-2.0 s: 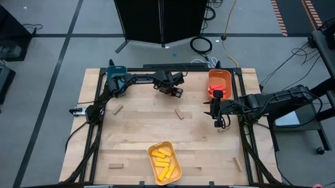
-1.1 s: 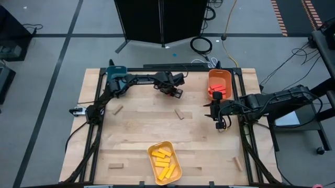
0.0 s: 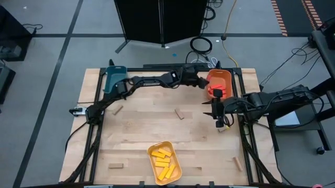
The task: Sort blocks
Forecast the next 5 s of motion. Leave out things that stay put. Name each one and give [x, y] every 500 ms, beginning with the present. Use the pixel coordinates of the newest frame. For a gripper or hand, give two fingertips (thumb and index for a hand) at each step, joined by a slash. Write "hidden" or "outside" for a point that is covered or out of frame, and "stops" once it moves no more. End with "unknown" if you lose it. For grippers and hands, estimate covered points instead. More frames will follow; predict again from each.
red block: [208, 79] [210, 82] [212, 85] [214, 87] stops
robot's left gripper: [207, 82]/[208, 82] [214, 82]/[215, 82] [214, 83]/[216, 84] [209, 83]/[211, 85] [206, 84]/[207, 85] [205, 88]/[205, 88] [209, 89]/[209, 89] [214, 89]/[214, 89] [189, 76]/[189, 76] [157, 90]/[157, 90] [134, 96]/[134, 96]
robot's right gripper: [203, 112]/[203, 106] [205, 107]/[206, 101] [205, 107]/[205, 100] [205, 107]/[206, 101] [206, 100]/[208, 93] [206, 98]/[208, 92] [206, 98]/[208, 92] [207, 97]/[209, 91] [214, 97]/[216, 91] [210, 109]/[211, 103] [204, 112]/[205, 107]

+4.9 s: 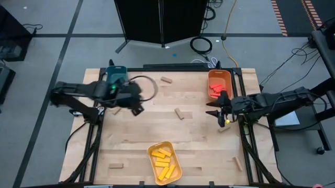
plain wooden block: [117, 109] [117, 109] [117, 109] [117, 109] [117, 109] [117, 109] [117, 109] hidden hidden hidden [121, 87]
robot's left gripper: [139, 93]/[139, 93] [143, 104]/[143, 104] [150, 106]/[150, 110] [137, 100]/[138, 105] [117, 105]/[120, 108] [119, 105]/[122, 108] [117, 105]/[120, 109] [115, 107]/[121, 111] [120, 109]/[122, 110] [128, 80]/[130, 81] [116, 78]/[120, 79]
robot's right gripper: [206, 112]/[207, 106] [197, 114]/[198, 110] [199, 115]/[201, 111] [200, 112]/[202, 107] [194, 110]/[196, 105] [196, 111]/[198, 106] [197, 109]/[199, 104] [197, 108]/[199, 104] [197, 108]/[199, 104] [198, 109]/[199, 104] [201, 110]/[203, 106]

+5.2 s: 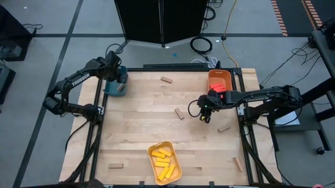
plain wooden block: [224, 128] [224, 128] [224, 128] hidden hidden hidden hidden [181, 109] [178, 108] [176, 108] hidden
robot's left gripper: [114, 79]/[121, 80] [135, 78]/[140, 82] [163, 88]/[164, 96] [167, 94]/[166, 101] [164, 98]/[163, 105] [160, 98]/[159, 106] [162, 102]/[159, 111] [176, 104]/[175, 113] [179, 104]/[178, 113] [179, 105]/[179, 109] [173, 93]/[174, 96]
robot's right gripper: [200, 110]/[202, 106] [201, 111]/[203, 106] [223, 123]/[225, 118] [223, 130]/[223, 125] [226, 129]/[225, 125] [225, 130]/[224, 128] [195, 119]/[195, 118] [178, 112]/[178, 112] [175, 110]/[176, 109] [175, 109]/[175, 109] [178, 105]/[180, 99]

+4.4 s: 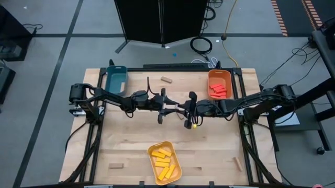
plain wooden block: [176, 108] hidden hidden hidden [116, 81] [117, 80] hidden hidden hidden hidden hidden
plain wooden block: [238, 164] [238, 164] [238, 164] [238, 164] [238, 164] [238, 164] [238, 164] [238, 164] [238, 164] [234, 159] [214, 133]
robot's left gripper: [179, 104]/[179, 110] [177, 99]/[177, 102] [131, 71]/[134, 72] [116, 73]/[121, 74] [115, 74]/[121, 76] [141, 72]/[145, 76] [154, 78]/[156, 84] [157, 77]/[159, 83] [158, 79]/[160, 86] [158, 80]/[160, 86] [165, 89]/[163, 95]
robot's right gripper: [175, 110]/[175, 109] [177, 106]/[178, 101] [180, 108]/[182, 100] [185, 112]/[187, 105] [187, 113]/[188, 106] [186, 119]/[187, 112] [213, 141]/[216, 135] [231, 157]/[236, 152] [233, 160]/[238, 156] [235, 163]/[236, 162] [218, 147]/[218, 147]

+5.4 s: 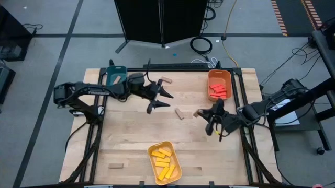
plain wooden block: [197, 113] [186, 108] [175, 104] [168, 100] [166, 95] [154, 85] [135, 83] [120, 81] [121, 81] stops
robot's left gripper: [173, 98]/[170, 105] [175, 99]/[173, 107] [174, 99]/[173, 106] [173, 101]/[172, 106] [172, 103]/[172, 104] [146, 68]/[146, 69] [115, 73]/[116, 73] [117, 76]/[120, 77] [120, 73]/[124, 75] [155, 74]/[156, 77] [163, 77]/[162, 80]
robot's right gripper: [199, 113]/[199, 113] [181, 106]/[181, 106] [172, 100]/[172, 100] [169, 100]/[169, 100] [169, 101]/[169, 100] [179, 100]/[181, 95] [180, 102]/[182, 97] [183, 103]/[184, 98] [183, 100]/[185, 95] [185, 93]/[187, 88] [188, 100]/[190, 95]

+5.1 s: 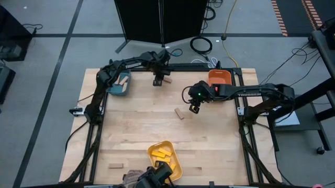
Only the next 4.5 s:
yellow bin with yellow blocks: [165, 162] [165, 162] [165, 162] [165, 162] [165, 162] [164, 159] [161, 157] [155, 157] [151, 155] [151, 155]
gloved left hand: [144, 180]/[142, 172] [151, 177]/[147, 169] [143, 181]/[140, 173] [131, 185]/[127, 177] [129, 185]/[127, 176] [129, 183]/[127, 174] [127, 184]/[125, 175] [125, 184]/[124, 175] [122, 183]/[121, 174] [120, 182]/[118, 173]
robot's left gripper: [163, 77]/[163, 80] [160, 74]/[159, 80] [162, 71]/[161, 78] [153, 65]/[153, 70] [157, 59]/[156, 64] [156, 55]/[156, 61] [155, 54]/[155, 60] [155, 54]/[154, 60] [152, 56]/[151, 62] [149, 53]/[149, 59]
robot's right gripper: [189, 100]/[190, 96] [187, 99]/[188, 95] [185, 99]/[186, 94] [172, 84]/[174, 80] [167, 83]/[170, 80] [169, 81]/[172, 78] [170, 83]/[172, 80] [166, 85]/[168, 82] [167, 86]/[170, 83] [162, 75]/[165, 74]

